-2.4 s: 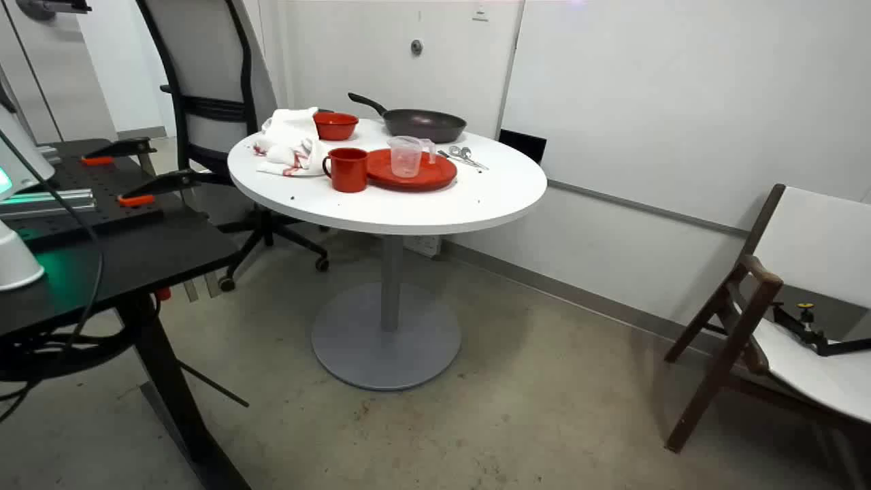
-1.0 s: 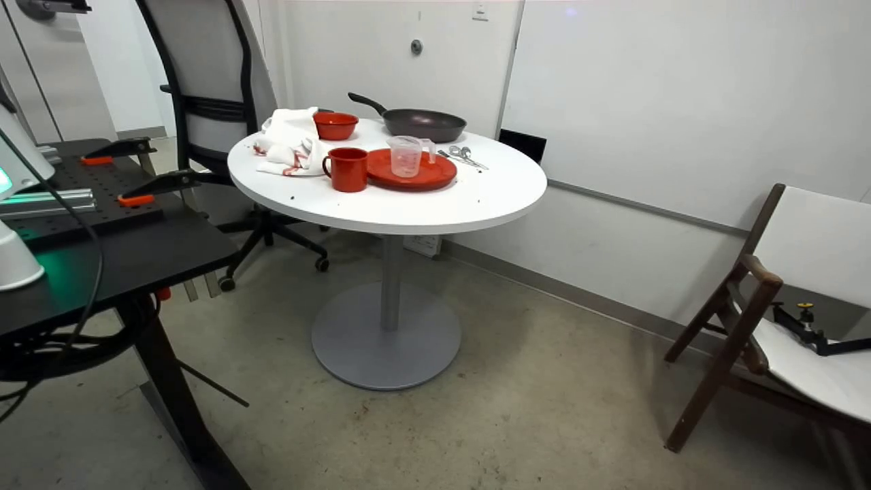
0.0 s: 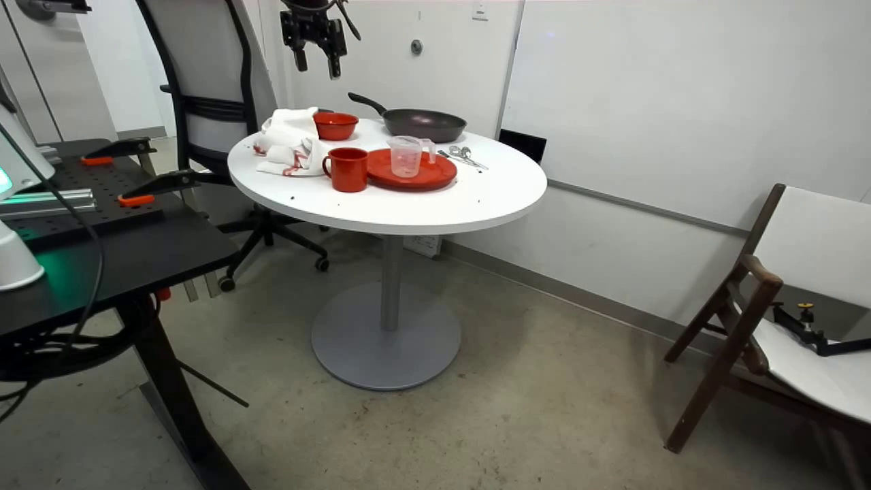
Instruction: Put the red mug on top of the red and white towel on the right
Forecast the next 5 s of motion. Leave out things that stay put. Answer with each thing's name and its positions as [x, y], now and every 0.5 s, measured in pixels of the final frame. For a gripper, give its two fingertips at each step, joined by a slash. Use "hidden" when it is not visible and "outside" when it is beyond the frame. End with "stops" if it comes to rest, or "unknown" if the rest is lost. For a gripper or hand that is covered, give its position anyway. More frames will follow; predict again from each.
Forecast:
red mug: [347, 169] [347, 169] [347, 169] [347, 169] [347, 169] [344, 169] [343, 169] [352, 152] [348, 118] [334, 86] [323, 60]
gripper: [335, 81]/[304, 74] [336, 116]/[307, 107] [342, 139]/[312, 129] [344, 150]/[315, 139] [343, 162]/[320, 153] [335, 166]/[328, 163] [334, 164]/[332, 163] [344, 148]/[342, 147] [338, 116]/[336, 115] [318, 76]/[316, 76] [312, 55]/[309, 55]

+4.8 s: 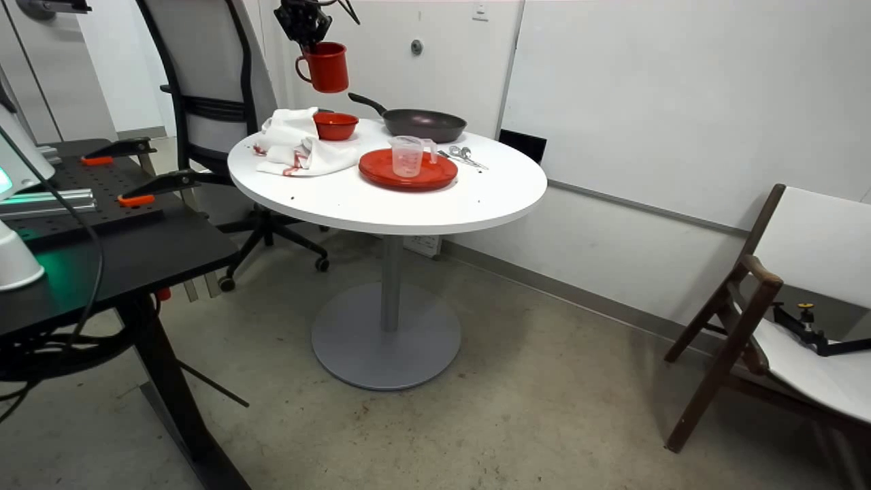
red mug: [325, 67] [320, 50] [320, 62] [316, 81] [312, 96] [310, 104] [309, 105] [309, 105] [304, 111] [298, 119] [296, 130]
gripper: [313, 63]/[310, 63] [307, 46]/[305, 45] [307, 55]/[304, 55] [301, 78]/[298, 78] [297, 96]/[294, 96] [295, 103]/[292, 103] [295, 104]/[292, 104] [294, 104]/[292, 104] [294, 104]/[292, 104] [282, 118]/[279, 118] [282, 129]/[279, 129]

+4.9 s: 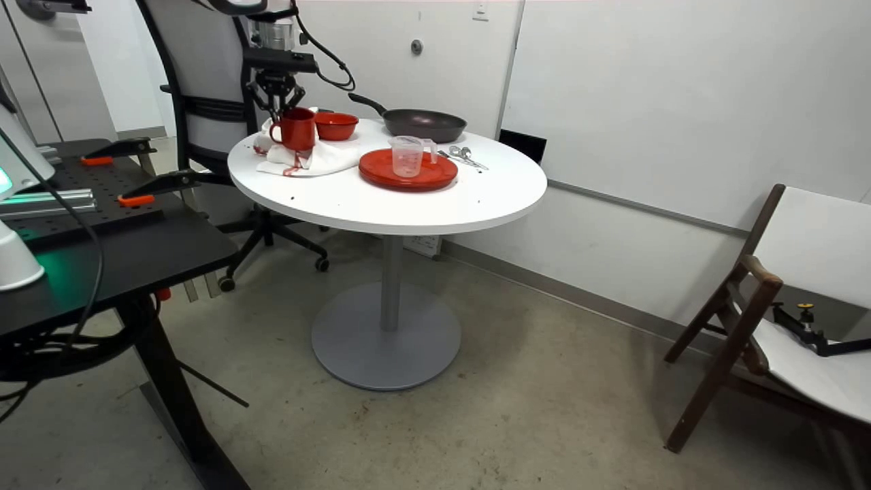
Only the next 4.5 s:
gripper: [280, 128]/[278, 128] [288, 133]/[285, 134] [281, 143]/[279, 144] [281, 146]/[278, 146] [289, 146]/[267, 147] [297, 137]/[261, 138] [308, 108]/[271, 109] [304, 93]/[267, 89] [284, 99]/[251, 89] [267, 99]/[236, 89]

